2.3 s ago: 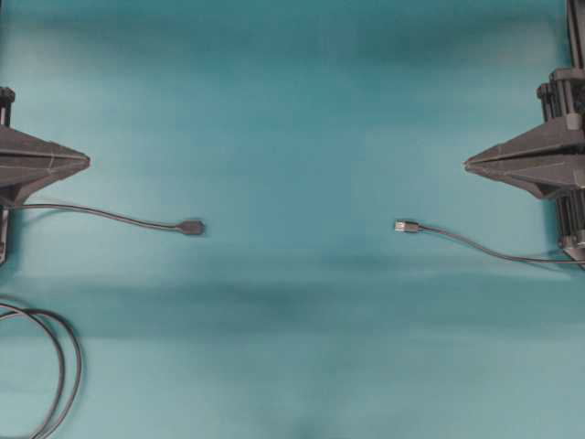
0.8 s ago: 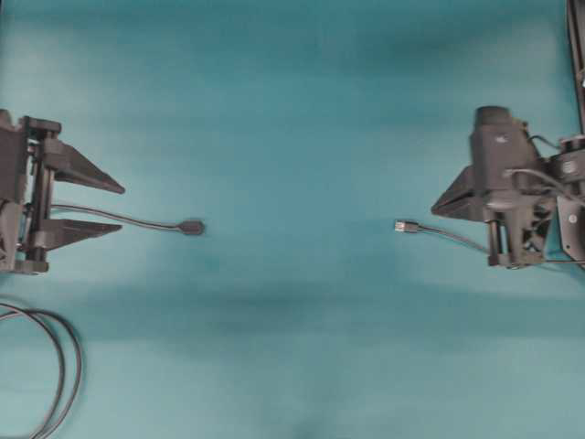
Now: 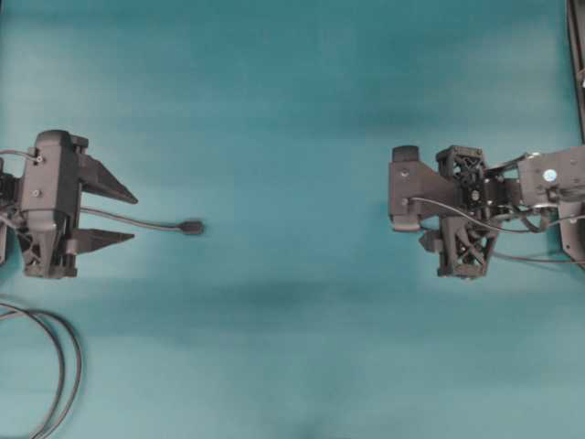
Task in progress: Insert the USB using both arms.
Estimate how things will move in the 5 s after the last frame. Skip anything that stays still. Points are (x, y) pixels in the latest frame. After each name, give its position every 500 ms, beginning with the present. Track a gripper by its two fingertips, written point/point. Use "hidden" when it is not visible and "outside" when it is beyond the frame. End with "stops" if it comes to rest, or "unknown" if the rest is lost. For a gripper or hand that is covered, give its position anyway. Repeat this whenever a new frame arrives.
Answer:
male USB cable plug: (408, 227) (408, 226) (408, 225) (407, 225) (406, 225) (404, 225) (403, 225) (403, 225) (403, 226) (402, 226) (394, 234)
robot's left gripper: (135, 194)/(130, 243) (138, 194)/(133, 243) (138, 194)/(133, 243) (140, 197)/(135, 244) (154, 202)/(150, 247) (181, 208)/(177, 252) (189, 207)/(187, 250) (194, 203)/(193, 245) (190, 210)/(189, 243) (190, 224)/(190, 240) (190, 227)/(189, 241)
robot's right gripper: (417, 245)/(417, 213) (410, 240)/(413, 210) (407, 238)/(411, 211) (402, 238)/(406, 218) (400, 247)/(402, 228) (397, 248)/(400, 229) stops

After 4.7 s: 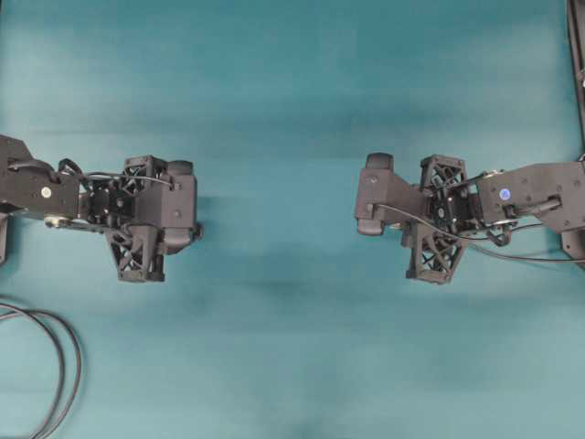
black female USB cable connector: (190, 231) hidden (180, 231) (163, 207) (176, 198) (209, 197) (241, 194) (263, 195) (270, 201) stops
male USB cable plug: (401, 226) (390, 238) (403, 234) hidden (398, 123) (384, 134) (360, 154) (336, 172) (314, 186) (304, 187) (297, 190)
robot's left gripper: (191, 226)/(190, 239) (189, 228)/(189, 241) (182, 222)/(182, 236) (154, 193)/(156, 205) (170, 197)/(168, 202) (216, 184)/(214, 186) (251, 188)/(248, 188) (266, 194)/(265, 194) (271, 198)/(271, 198) stops
robot's right gripper: (395, 248)/(398, 229) (391, 248)/(393, 232) (404, 242)/(405, 228) (405, 179)/(407, 164) (398, 146)/(399, 131) (385, 159)/(385, 149) (370, 169)/(368, 159) (345, 182)/(342, 172) (324, 195)/(320, 186) (317, 194)/(313, 185) (308, 198)/(304, 189)

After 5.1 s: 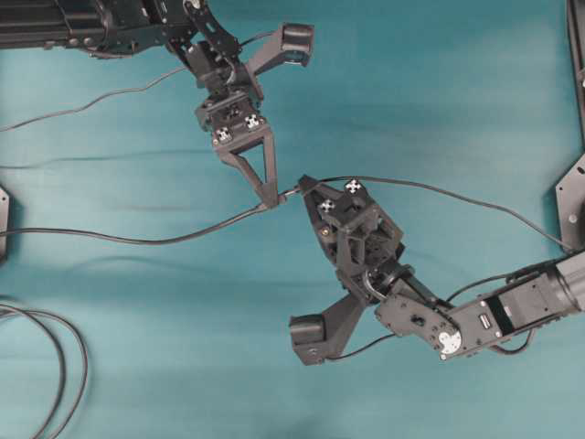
black female USB cable connector: (272, 202) (272, 201) (272, 202) (275, 204) (275, 206) (272, 208) (271, 210) (274, 213) (271, 215) stops
male USB cable plug: (295, 190) (295, 190) (295, 191) (295, 190) (292, 196) (288, 200) (286, 203) (288, 207) stops
robot's left gripper: (275, 199)/(275, 199) (275, 197)/(275, 196) (276, 198)/(276, 197) (281, 197)/(281, 196) (283, 197)/(283, 196) (281, 199)/(281, 199) (282, 202)/(281, 201) (283, 208)/(282, 207) (288, 205)/(287, 204) (274, 191)/(275, 197) (280, 206)/(280, 218)
robot's right gripper: (306, 198)/(302, 190) (305, 200)/(302, 192) (304, 203)/(301, 194) (301, 205)/(298, 196) (297, 211)/(293, 202) (294, 216)/(290, 207) (290, 222)/(286, 213) (291, 224)/(287, 215) (299, 232)/(292, 200) (327, 262)/(334, 218) (351, 233)/(383, 181)

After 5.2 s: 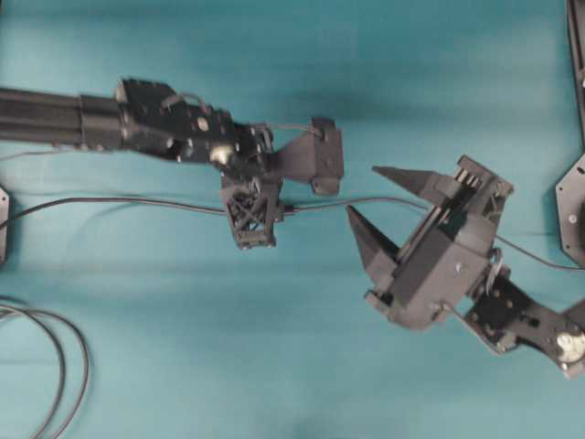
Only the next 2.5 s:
robot's left gripper: (277, 204)/(277, 216) (280, 205)/(280, 217) (273, 188)/(274, 236) (226, 176)/(230, 230) (158, 171)/(153, 232) (99, 165)/(94, 225)
robot's right gripper: (356, 218)/(390, 167) (368, 201)/(406, 149) (376, 201)/(412, 151) (387, 218)/(415, 166) (419, 216)/(437, 163) (453, 211)/(465, 156)

